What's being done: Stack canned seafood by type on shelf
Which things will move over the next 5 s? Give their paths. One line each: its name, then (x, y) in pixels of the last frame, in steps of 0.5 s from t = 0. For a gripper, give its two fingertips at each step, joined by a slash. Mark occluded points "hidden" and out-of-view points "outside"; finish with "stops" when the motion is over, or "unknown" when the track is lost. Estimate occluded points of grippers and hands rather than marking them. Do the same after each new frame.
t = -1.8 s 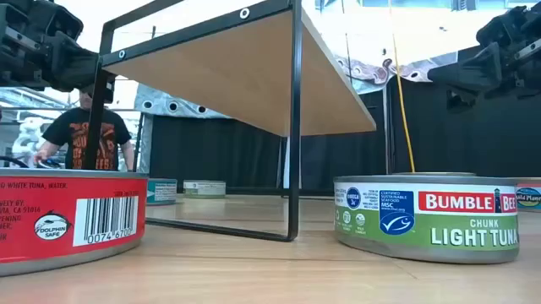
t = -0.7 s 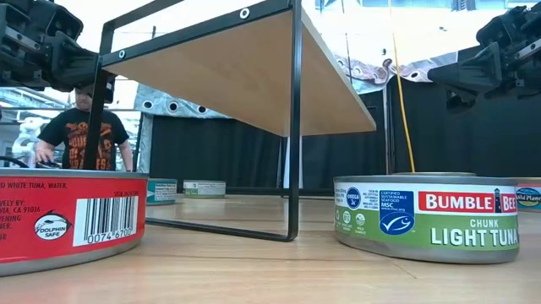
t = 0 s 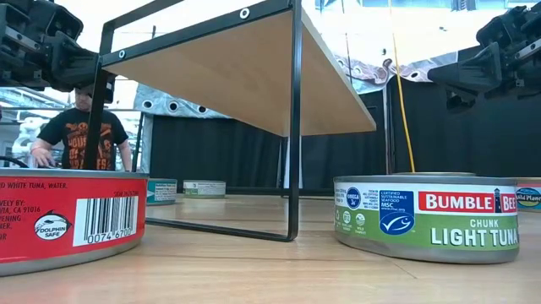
robot's right gripper: (429, 74)/(429, 74) (429, 74)/(429, 74) (429, 74)/(429, 74) (429, 74)/(429, 74) (429, 74)/(429, 74) (429, 74)/(429, 74) (429, 74)/(429, 74) (429, 73)/(429, 73) (428, 72)/(428, 72) (431, 0)/(431, 0) outside

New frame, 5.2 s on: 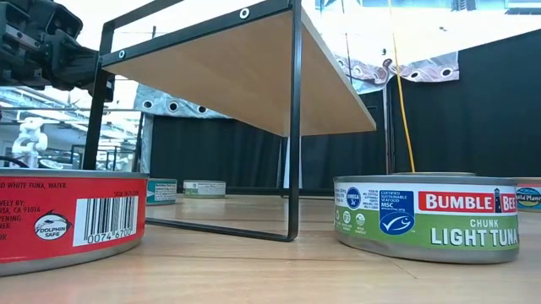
robot's left gripper: (123, 62)/(121, 60) (127, 57)/(124, 55) outside outside outside outside (182, 10)/(181, 8) (162, 9)/(161, 8) (166, 9)/(165, 7) stops
robot's right gripper: outside outside outside outside (403, 11)/(403, 11) outside (484, 83)/(484, 83) (527, 114)/(527, 114) outside outside outside

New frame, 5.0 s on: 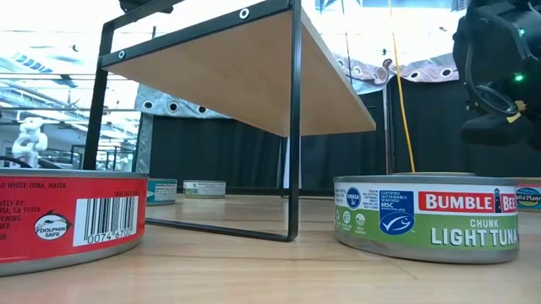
Wild Planet tuna can: (533, 194) (533, 194) (532, 191) (531, 186) hidden hidden hidden hidden hidden (536, 160) (483, 48)
robot's left gripper: (168, 5)/(167, 3) (170, 2)/outside (170, 2)/outside (170, 2)/outside (169, 2)/outside outside outside outside outside outside outside
robot's right gripper: outside outside outside (535, 185)/(535, 185) (521, 107)/(525, 106) outside outside outside outside outside (475, 52)/(495, 61)

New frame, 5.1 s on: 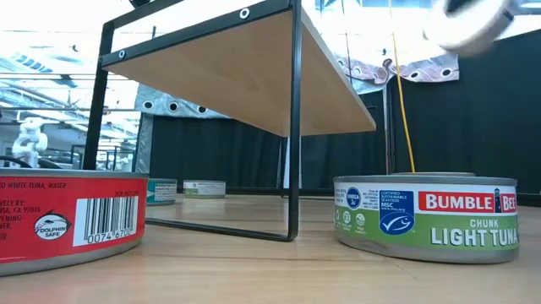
Wild Planet tuna can: (469, 20) hidden (384, 3) (345, 11) hidden (322, 21) hidden hidden hidden hidden hidden
robot's right gripper: (448, 16)/(465, 29) outside outside (334, 6)/(350, 17) outside outside/(321, 8) (308, 57)/(315, 75) (311, 65)/(318, 82) (305, 67)/(316, 83) (310, 81)/(323, 96) (307, 79)/(329, 103)

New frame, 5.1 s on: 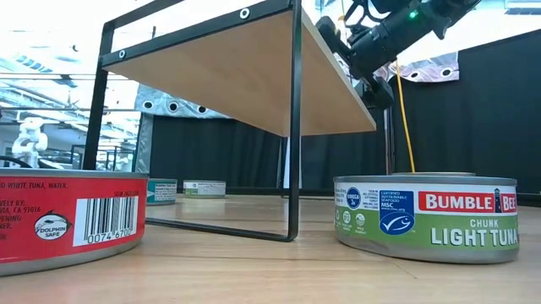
robot's left gripper: outside outside outside outside outside outside outside outside outside (172, 25)/(171, 23) (164, 20)/(163, 17)
robot's right gripper: (306, 78)/(330, 103) (306, 63)/(331, 86) (309, 41)/(326, 51) (313, 84)/(316, 84) (316, 92)/(316, 92) (343, 56)/(343, 56) (336, 90)/(336, 90) (335, 72)/(335, 72) (443, 53)/(443, 54) (473, 129)/(473, 129) (472, 141)/(472, 141)

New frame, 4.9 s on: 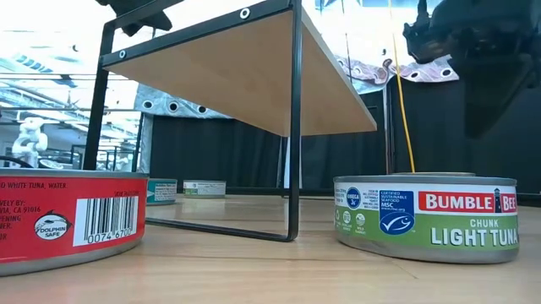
blue and pink seafood can: (433, 191) (433, 191) (433, 191) (447, 181) (461, 172) (462, 172) (460, 172) (458, 172) (456, 171) (461, 153) (484, 84)
robot's left gripper: (166, 22)/(165, 20) (163, 20)/(162, 17) (162, 22)/(160, 20) (162, 22)/(160, 20) (161, 21)/(160, 19) (168, 23)/(168, 22) (150, 32)/(150, 31) (151, 36)/(152, 35) (155, 45)/(156, 44) (149, 67)/(150, 67) (133, 84)/(134, 83)
robot's right gripper: (470, 137)/(470, 138) (469, 167)/(469, 167) (468, 169)/(468, 169) (487, 183)/(487, 183) (531, 186)/(531, 186) (446, 89)/(419, 82) (473, 111)/(414, 113) (477, 152)/(413, 150) (479, 178)/(428, 173) (467, 162)/(435, 161) (500, 45)/(459, 62)

